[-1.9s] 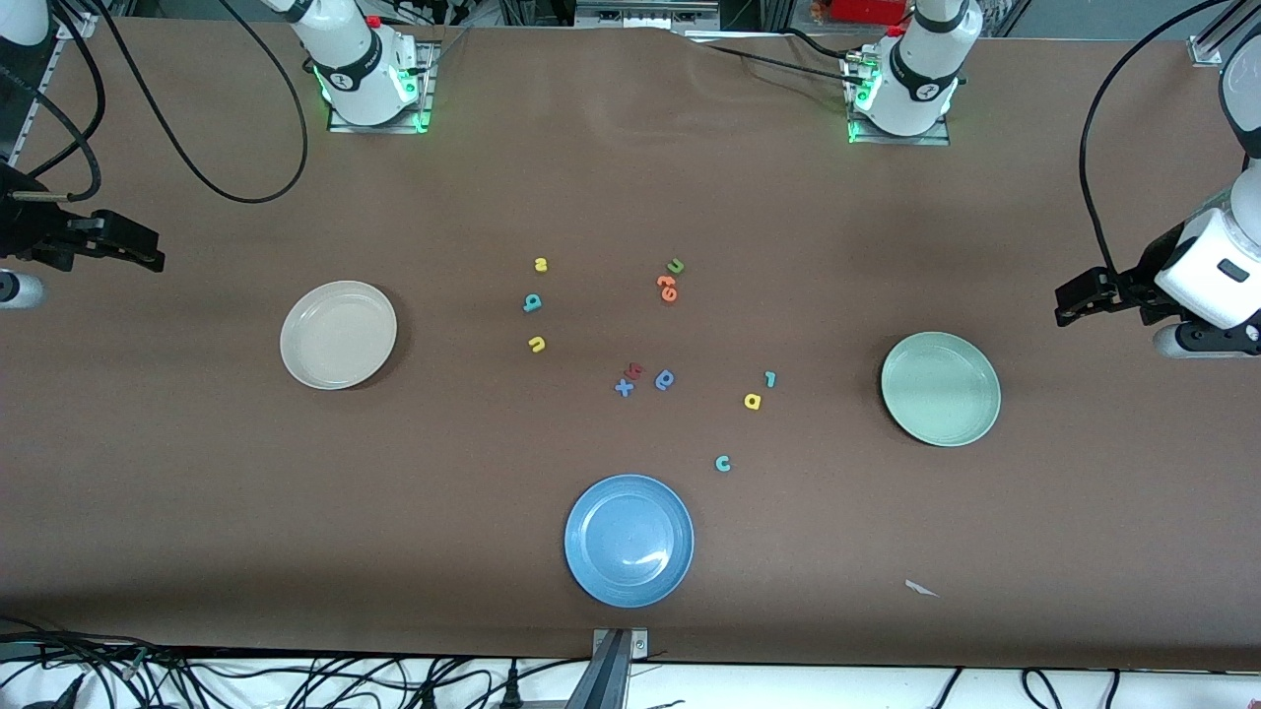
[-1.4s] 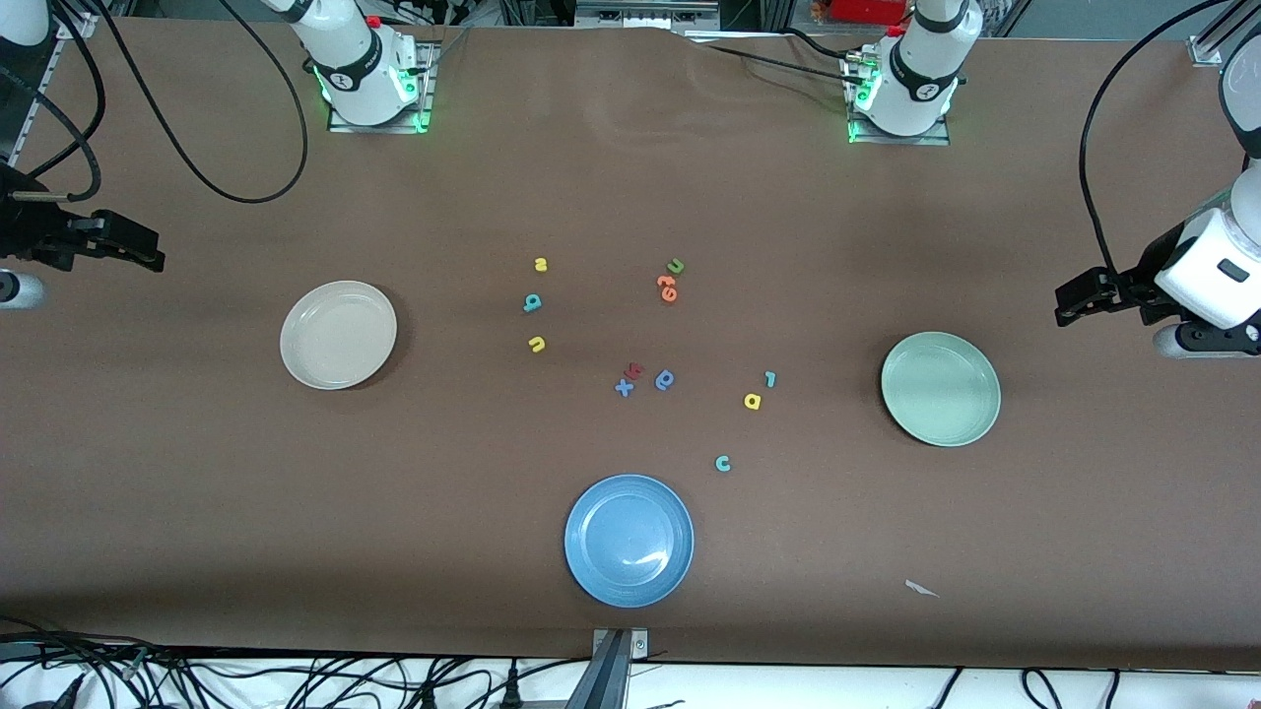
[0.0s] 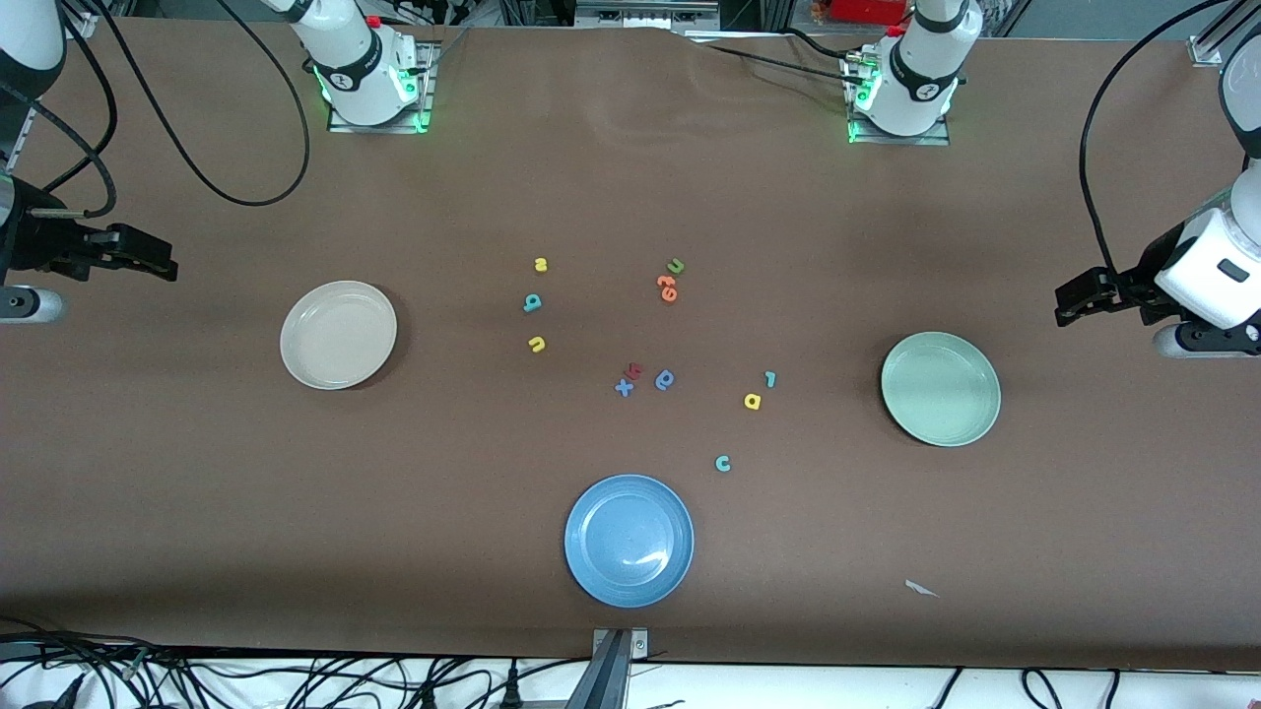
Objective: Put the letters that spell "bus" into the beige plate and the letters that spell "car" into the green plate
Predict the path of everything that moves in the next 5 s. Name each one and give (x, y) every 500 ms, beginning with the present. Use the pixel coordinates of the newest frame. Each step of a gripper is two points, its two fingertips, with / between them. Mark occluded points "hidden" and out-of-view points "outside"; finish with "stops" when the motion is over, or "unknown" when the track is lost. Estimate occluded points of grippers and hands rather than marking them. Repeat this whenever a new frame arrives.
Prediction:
robot's left gripper: (1060, 318)/(1139, 317) (1060, 318)/(1139, 317) (1060, 318)/(1139, 317) (1040, 331)/(1115, 330) (945, 389)/(1007, 391) (798, 407)/(853, 411) (747, 409)/(799, 414) (731, 401)/(776, 405) (736, 402)/(765, 403) (740, 402)/(755, 403) (767, 414)/(783, 414)
robot's right gripper: (92, 273)/(172, 273) (108, 252)/(178, 251) (139, 263)/(208, 253) (179, 282)/(245, 267) (298, 306)/(362, 293) (409, 306)/(469, 300) (456, 289)/(510, 285) (475, 271)/(527, 268) (495, 276)/(544, 275) (512, 269)/(561, 269) (522, 268)/(569, 266)

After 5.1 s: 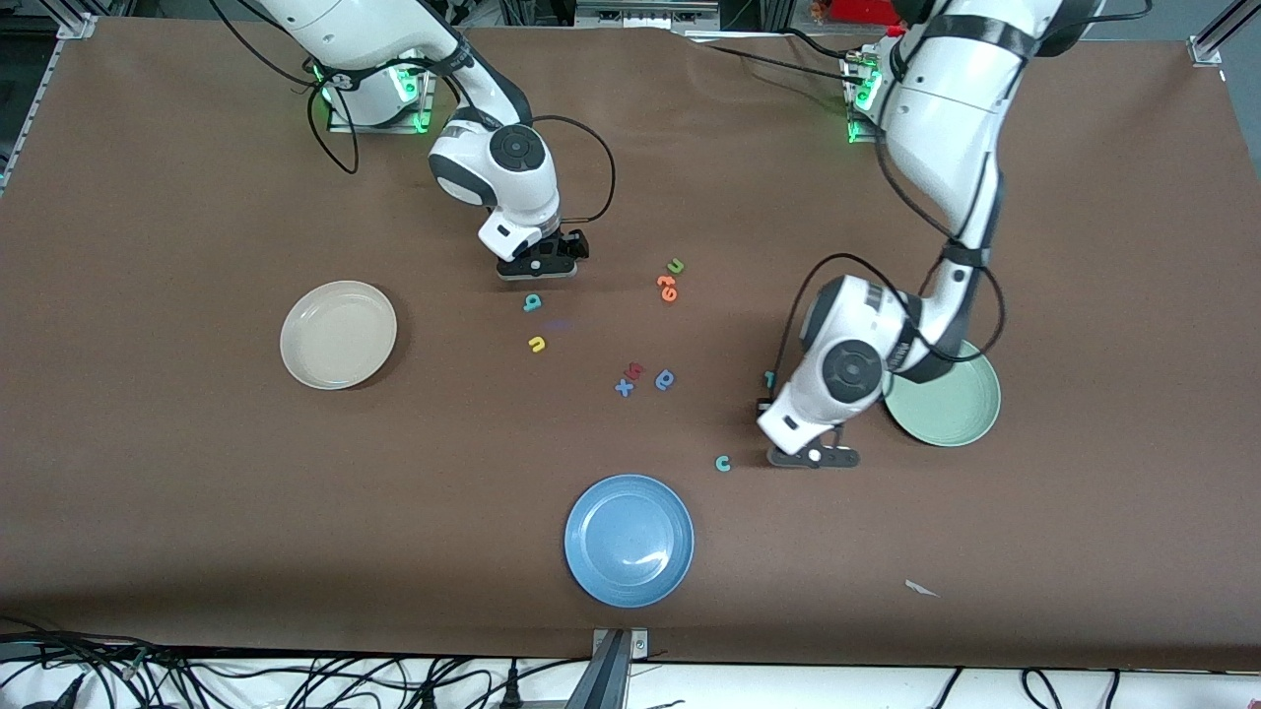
robot's left gripper: (782, 417)/(798, 418) (880, 406)/(896, 411) (944, 392)/(960, 402) (900, 385)/(946, 404) (808, 390)/(861, 401) (757, 373)/(807, 377) (755, 362)/(794, 365) (752, 365)/(785, 367) (756, 368)/(779, 369) stops
robot's right gripper: (523, 268)/(568, 266) (525, 269)/(565, 267) (527, 269)/(553, 268) (529, 273)/(540, 272) (471, 281)/(484, 280) (366, 296)/(379, 293) (317, 310)/(329, 307) (306, 312)/(347, 302) (370, 303)/(416, 298) (452, 298)/(496, 297) (488, 297)/(530, 297)

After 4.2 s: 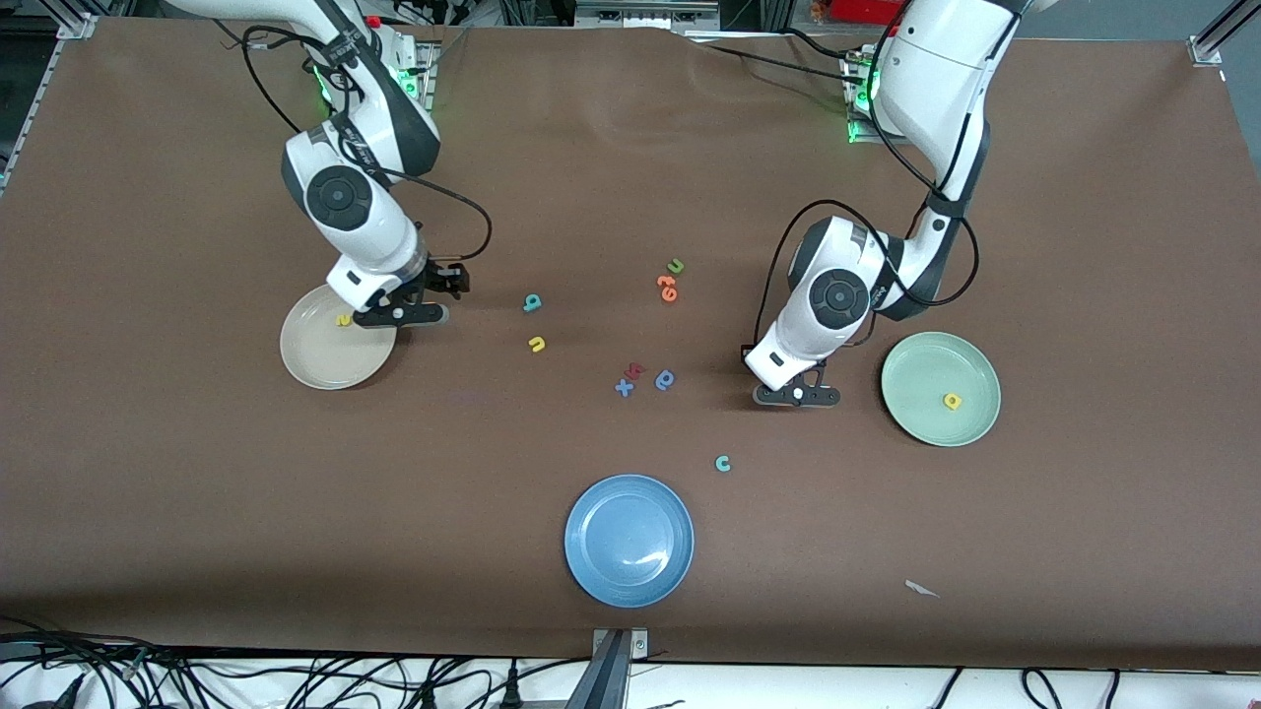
robot's left gripper: (758, 368)/(779, 369) (760, 373)/(778, 373) (764, 373)/(773, 373) (789, 384)/(799, 384) (906, 383)/(916, 386) (904, 382)/(941, 396) (789, 407)/(843, 403) (733, 454)/(776, 424) (711, 470)/(743, 430) (708, 466)/(738, 428) (711, 463)/(733, 435)
robot's right gripper: (410, 298)/(455, 296) (481, 293)/(523, 291) (494, 299)/(535, 300) (499, 301)/(540, 302) (506, 303)/(546, 303) (510, 304)/(546, 304) (517, 307)/(543, 307) (521, 308)/(538, 308) (474, 327)/(492, 326) (360, 325)/(380, 323) (328, 321)/(356, 319)

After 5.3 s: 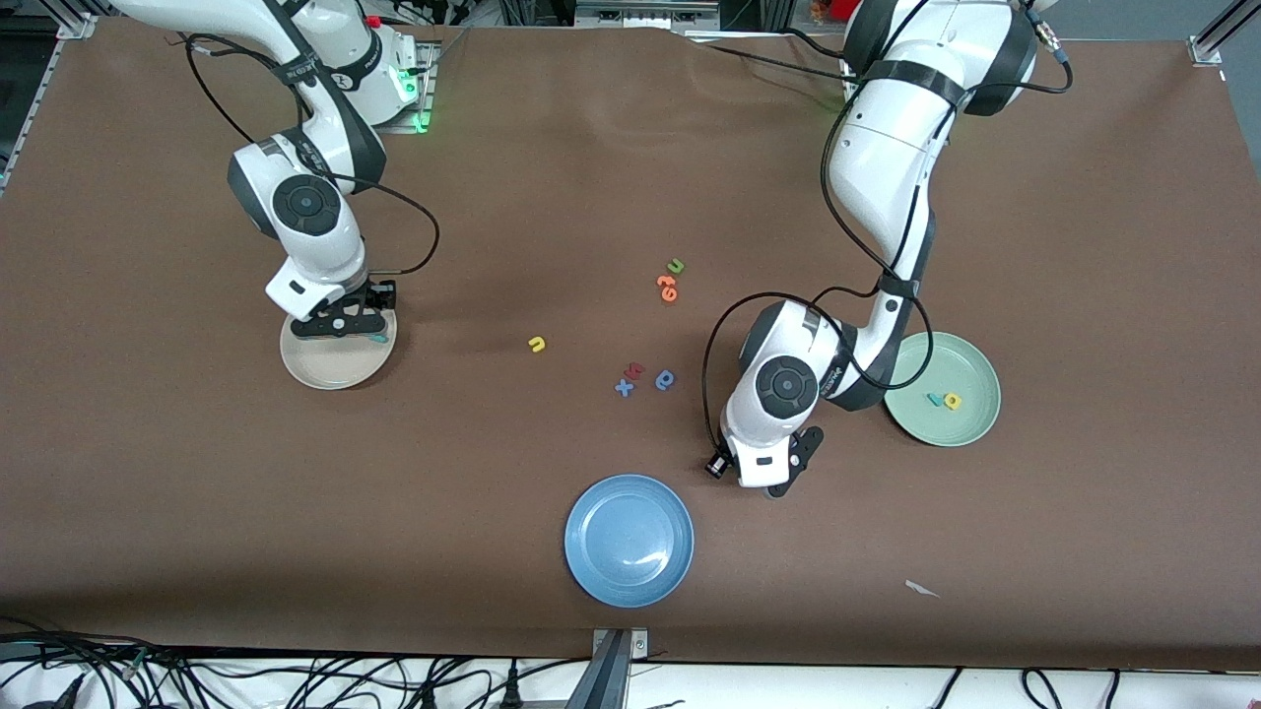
robot's left gripper: (715, 462)/(732, 439) (722, 462)/(734, 445) (724, 460)/(733, 448) (728, 456)/(737, 445) (805, 442)/(817, 433) (898, 411)/(914, 410) (910, 395)/(926, 395) (911, 374)/(928, 374) (933, 374)/(987, 371) (988, 370)/(1051, 365) (1028, 363)/(1098, 356)
robot's right gripper: (333, 316)/(374, 314) (406, 316)/(451, 313) (491, 327)/(540, 323) (512, 335)/(559, 332) (514, 339)/(560, 335) (517, 343)/(559, 338) (526, 346)/(550, 343) (531, 348)/(546, 346) (464, 356)/(480, 353) (344, 336)/(361, 333) (324, 330)/(341, 326)

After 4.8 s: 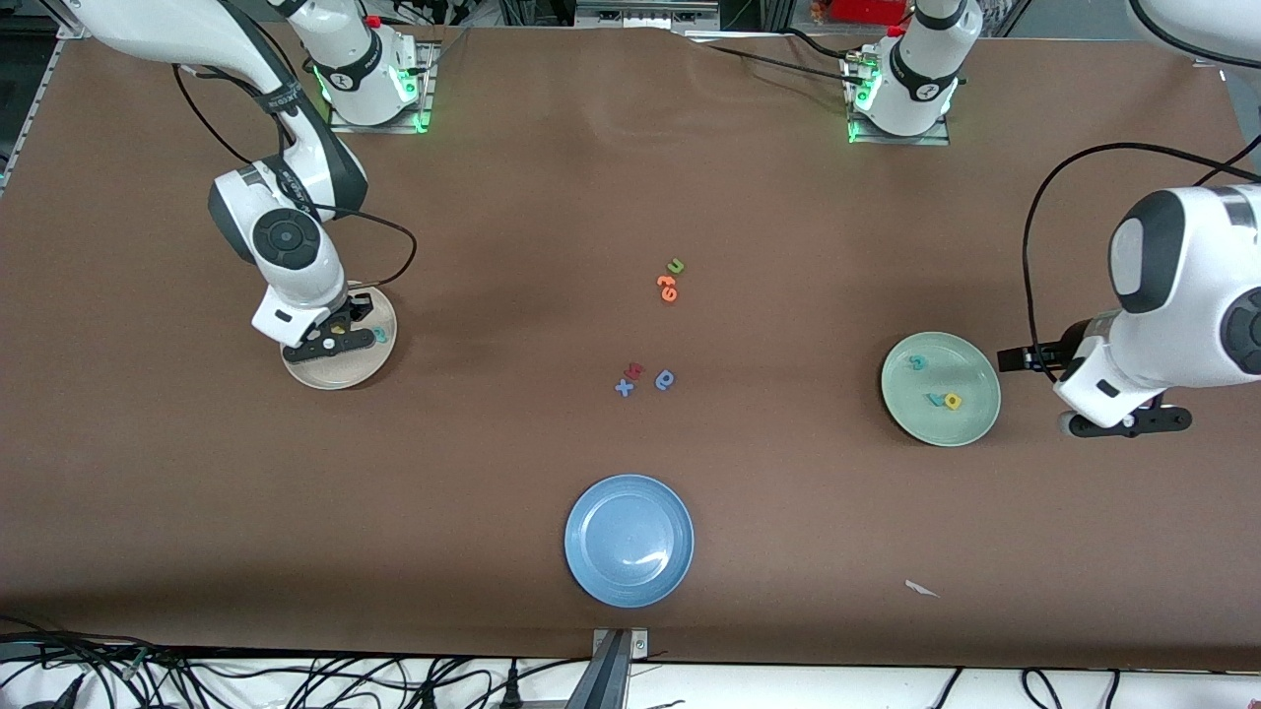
robot's left gripper: (1007, 362)/(1074, 355) (1072, 352)/(1144, 341) (1097, 330)/(1175, 321) (1105, 304)/(1186, 296) (1080, 304)/(1160, 298) stops
robot's right gripper: (325, 330)/(342, 327) (323, 330)/(342, 326) (315, 330)/(357, 323) (309, 334)/(365, 326) (304, 319)/(368, 315) (210, 291)/(279, 284) (133, 275)/(206, 265) (145, 270)/(219, 259) (140, 270)/(217, 259) (129, 270)/(207, 260) (91, 270)/(176, 262)

